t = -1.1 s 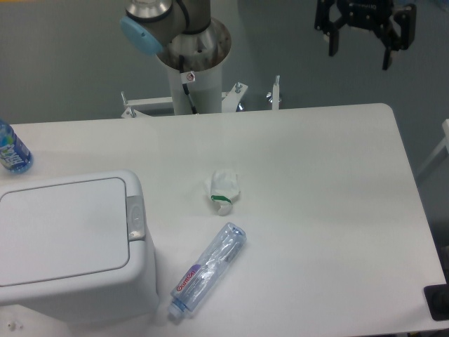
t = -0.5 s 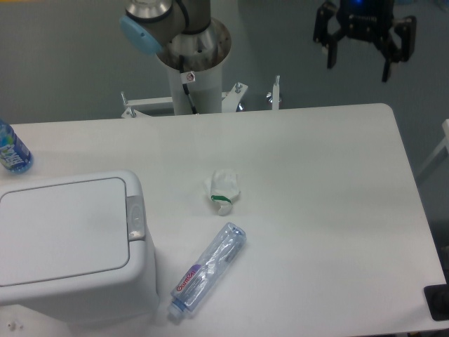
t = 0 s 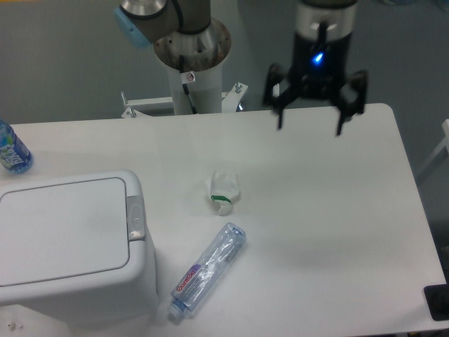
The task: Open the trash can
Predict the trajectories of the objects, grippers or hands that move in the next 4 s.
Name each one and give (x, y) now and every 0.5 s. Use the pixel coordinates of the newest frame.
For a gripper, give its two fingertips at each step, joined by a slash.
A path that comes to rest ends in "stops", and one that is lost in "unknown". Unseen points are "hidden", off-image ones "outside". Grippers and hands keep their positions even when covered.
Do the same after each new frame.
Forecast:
white trash can lid: (63, 231) (63, 231) (63, 231) (63, 231) (63, 231) (63, 231) (38, 231) (6, 230) (6, 230)
gripper: (342, 126)/(288, 120) (261, 183)/(207, 181) (211, 211)/(156, 205) (191, 227)/(136, 219) (192, 232)/(139, 224) (193, 234)/(139, 226) stops

